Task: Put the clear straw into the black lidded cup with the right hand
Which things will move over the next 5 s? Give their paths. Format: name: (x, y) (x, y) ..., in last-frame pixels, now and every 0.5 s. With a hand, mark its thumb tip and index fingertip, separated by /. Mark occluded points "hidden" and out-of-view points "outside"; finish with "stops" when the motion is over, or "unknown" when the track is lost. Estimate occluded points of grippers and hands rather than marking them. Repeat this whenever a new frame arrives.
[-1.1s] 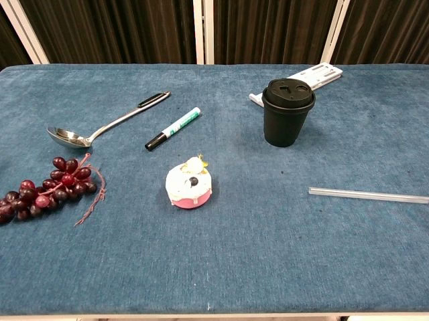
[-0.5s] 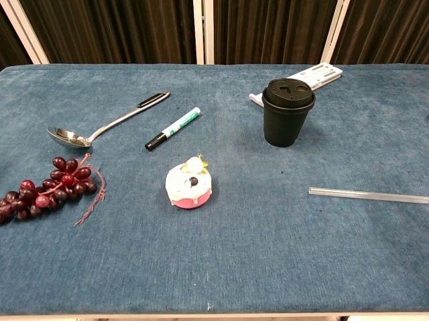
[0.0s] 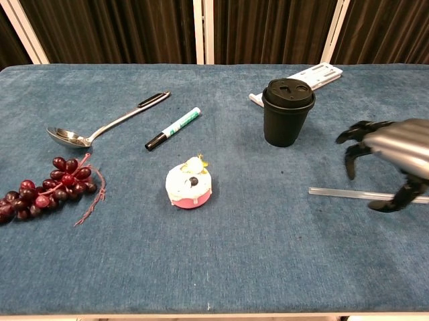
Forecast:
clear plastic straw: (371, 195) (370, 195) (367, 184) (353, 122) (333, 13) (294, 22) (290, 33) (294, 43) (306, 58) (308, 85) (306, 87)
right robot hand: (370, 205)/(351, 178) (358, 202)/(349, 188) (354, 190)/(350, 179) (346, 123)/(344, 112) (330, 2)/(333, 0) (292, 11)/(294, 2) (287, 25)/(290, 14) (291, 34)/(293, 25) (304, 47)/(304, 34) (339, 56)/(343, 24) (390, 51)/(409, 13)

